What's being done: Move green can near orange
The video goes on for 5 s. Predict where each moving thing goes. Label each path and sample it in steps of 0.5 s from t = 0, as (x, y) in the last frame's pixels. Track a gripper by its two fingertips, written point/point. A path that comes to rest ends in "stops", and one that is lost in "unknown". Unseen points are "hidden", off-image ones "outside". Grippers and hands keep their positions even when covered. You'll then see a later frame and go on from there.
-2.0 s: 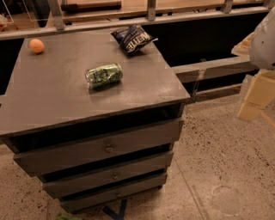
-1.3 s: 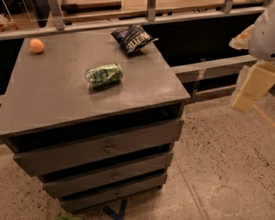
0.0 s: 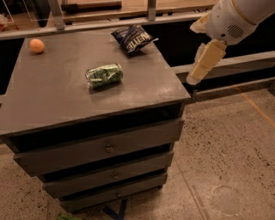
green can: (104, 76) (104, 76) (104, 76) (104, 76) (104, 76) (104, 76) (104, 76) (104, 75) (104, 75) (97, 69) (91, 63)
robot gripper: (191, 82)/(191, 27) (179, 82)/(181, 29) (163, 82)/(164, 34) (145, 80)/(144, 34) (130, 78)/(125, 35) (118, 79)/(114, 40) (111, 82)/(106, 46) (107, 82)/(103, 55) (104, 82)/(99, 64) (96, 76)/(92, 58) (89, 69)/(85, 52)

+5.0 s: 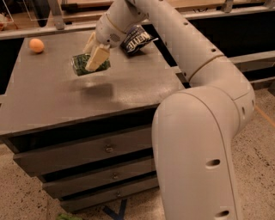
green can: (91, 63) (91, 54) (92, 44) (89, 40) (87, 39) (84, 37) (81, 36) (74, 37) (69, 39) (66, 42) (62, 46)
robot gripper: (89, 69)/(85, 52) (86, 59)/(85, 46) (84, 47)/(85, 37) (82, 44)/(83, 34) (79, 43)/(81, 32) (76, 40)/(79, 30) (73, 40)/(76, 30) (66, 41)/(69, 30) (61, 43)/(64, 33) (59, 47)/(61, 36) (56, 50)/(58, 39)

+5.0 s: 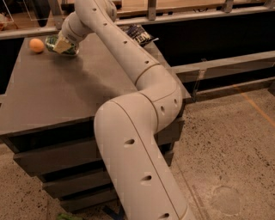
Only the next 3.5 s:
robot gripper: (56, 50)/(58, 39) (55, 52)/(57, 40) (55, 52)/(58, 40) (56, 52)/(58, 40) (56, 57)/(60, 38) (56, 60)/(64, 35) (60, 55)/(70, 33) (75, 44)/(89, 27)

